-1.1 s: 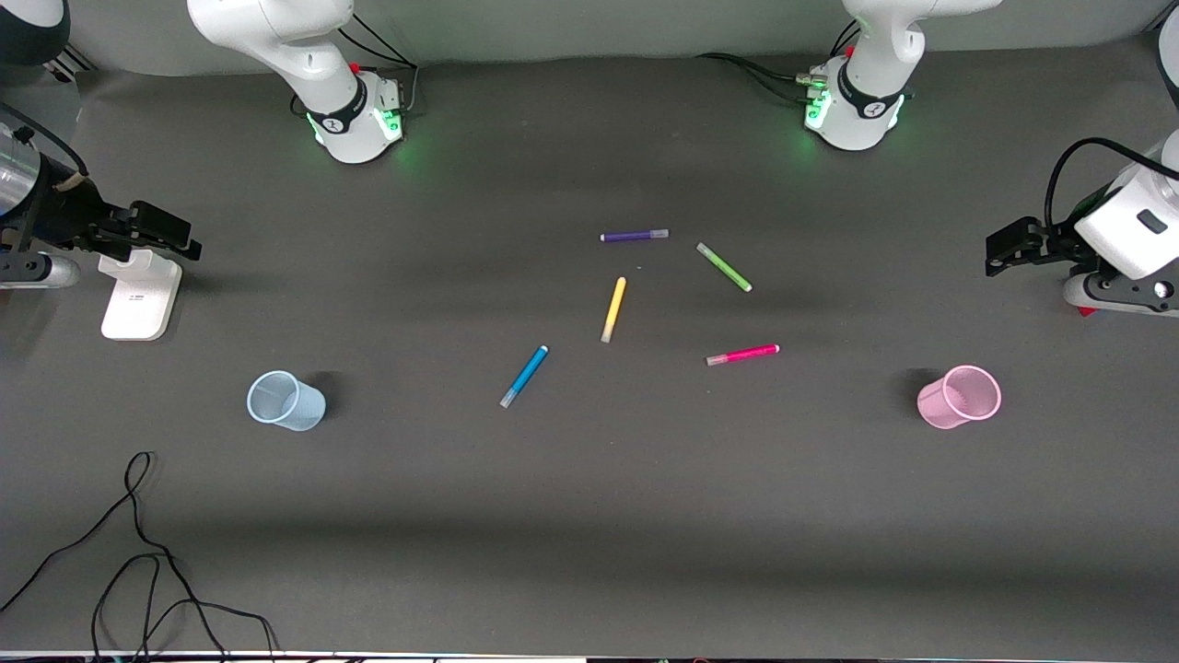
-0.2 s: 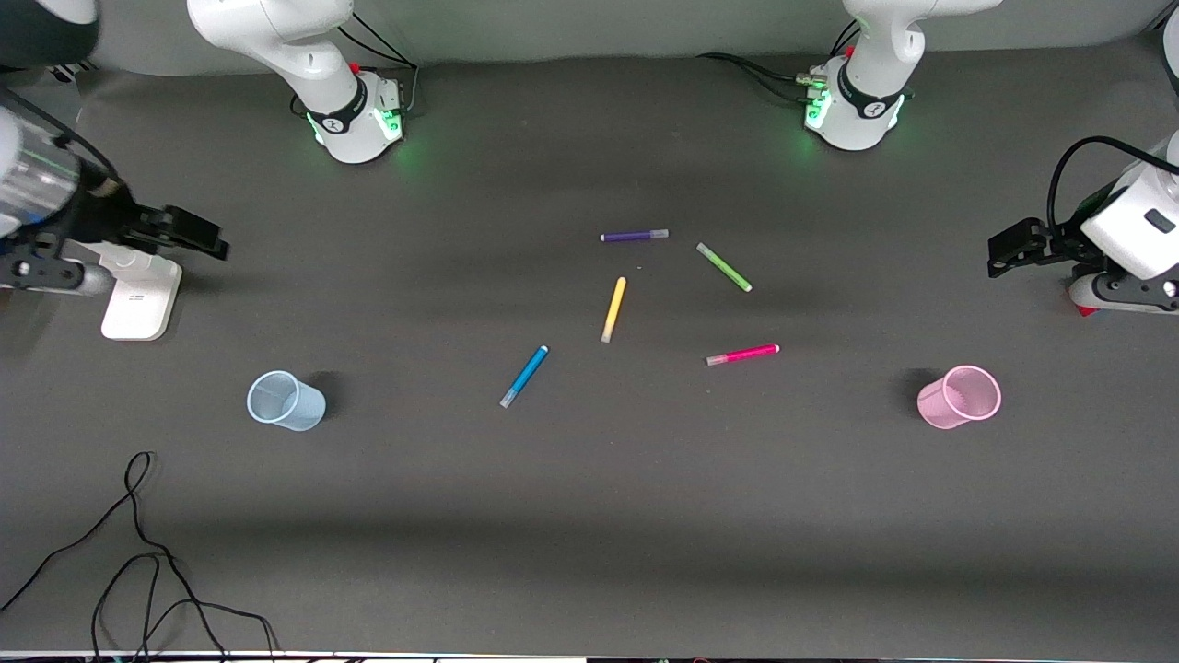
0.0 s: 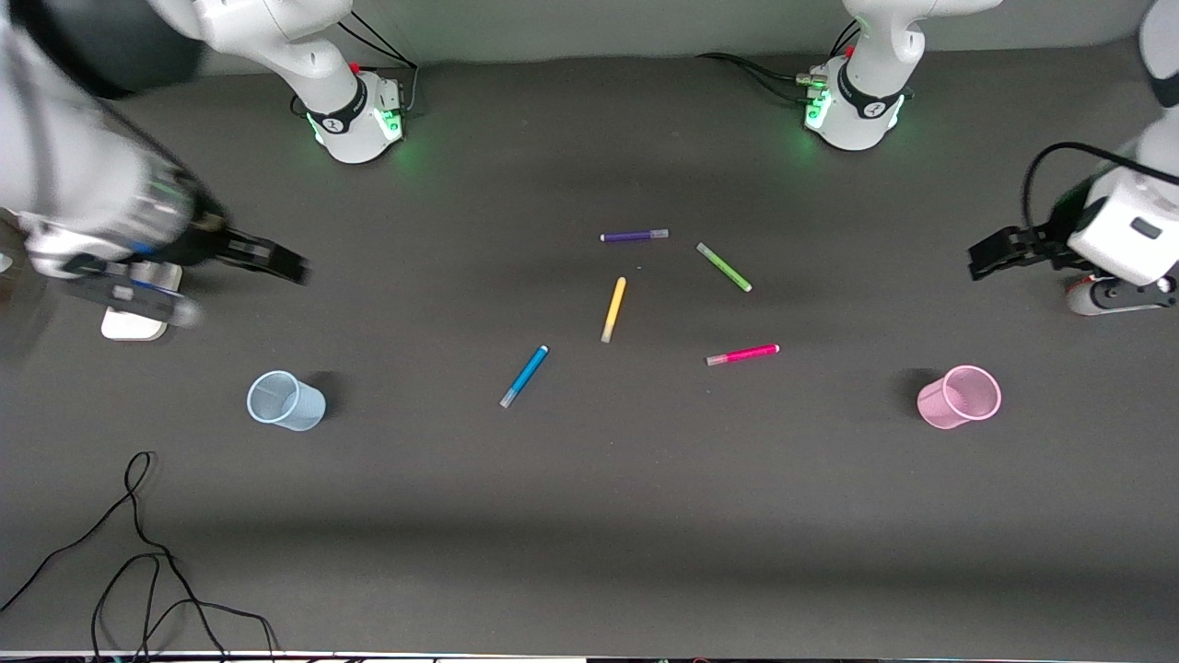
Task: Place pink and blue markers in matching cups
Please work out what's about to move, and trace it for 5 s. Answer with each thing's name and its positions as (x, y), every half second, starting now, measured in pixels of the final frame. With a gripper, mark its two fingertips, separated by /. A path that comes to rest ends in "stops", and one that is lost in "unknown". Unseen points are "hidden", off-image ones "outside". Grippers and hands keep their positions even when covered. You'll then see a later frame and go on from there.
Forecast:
blue marker: (523, 376) (523, 376) (523, 376) hidden hidden hidden hidden hidden hidden (413, 385) (338, 336)
pink marker: (742, 354) (742, 354) (742, 354) (742, 354) (742, 354) (742, 354) (744, 358) (747, 368) (765, 372) (792, 375) (871, 365)
robot's left gripper: (975, 274)/(1048, 264) (893, 282)/(941, 236) (831, 324)/(835, 259) (787, 355)/(775, 295) (766, 378)/(752, 327) (749, 390)/(735, 345) (747, 389)/(733, 345) (743, 383)/(734, 356) (740, 377)/(737, 369) (774, 390)/(771, 381) (857, 373)/(857, 362)
robot's right gripper: (241, 259)/(303, 277) (418, 283)/(473, 315) (484, 301)/(535, 333) (489, 330)/(533, 362) (502, 344)/(540, 375) (517, 346)/(552, 375) (521, 347)/(551, 373) (527, 353)/(544, 369) (526, 362)/(532, 367) (466, 373)/(471, 382) (329, 292)/(333, 303)

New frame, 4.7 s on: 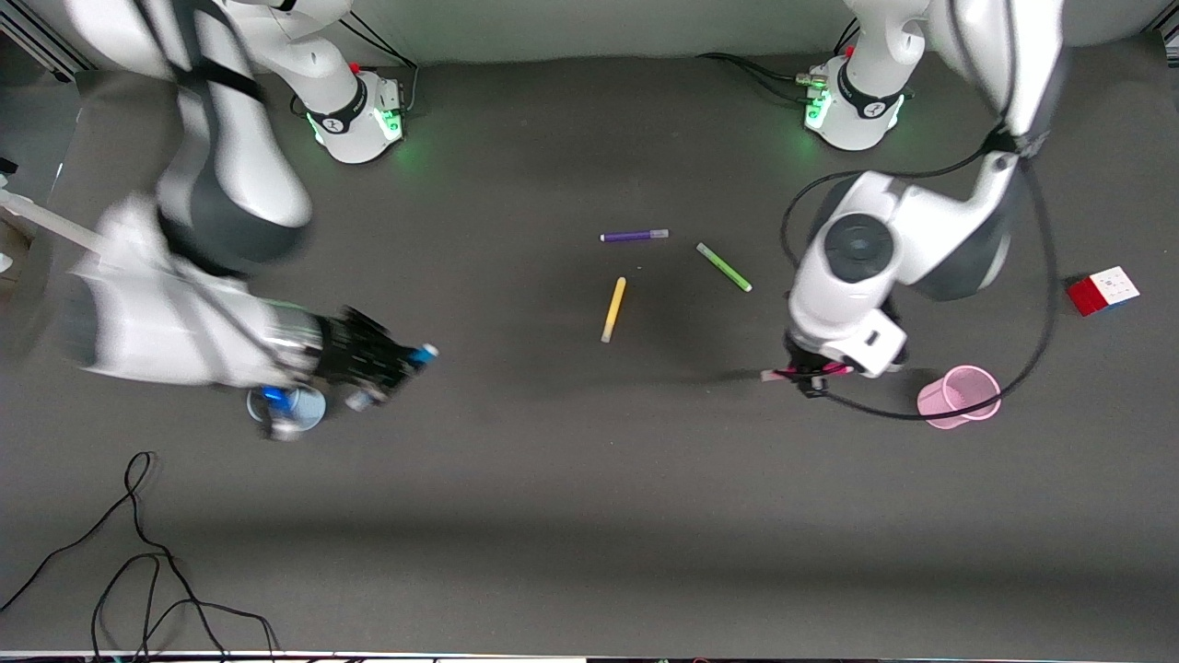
blue marker: (392, 378) (303, 310) (273, 305) (277, 332) (280, 354) (282, 372) (284, 392) stops
pink marker: (807, 372) (911, 360) (991, 339) (1017, 329) (1005, 340) (987, 350) (972, 357) (964, 381) (962, 390) stops
robot's left gripper: (796, 379)/(794, 369) (900, 366)/(902, 355) (990, 343)/(998, 335) (1010, 316)/(1021, 312) (998, 336)/(1008, 334) (981, 343)/(992, 343) (968, 351)/(978, 351) (956, 356)/(990, 355) (987, 361)/(1046, 360) (1034, 326)/(1107, 324) (1018, 280)/(1095, 284)
robot's right gripper: (416, 356)/(421, 365) (300, 267)/(306, 277) (277, 283)/(283, 289) (284, 308)/(290, 313) (284, 330)/(289, 335) (287, 345)/(293, 350) (275, 347)/(292, 364) (199, 340)/(230, 375) (96, 312)/(139, 337) (122, 289)/(180, 305) (135, 301)/(207, 295)

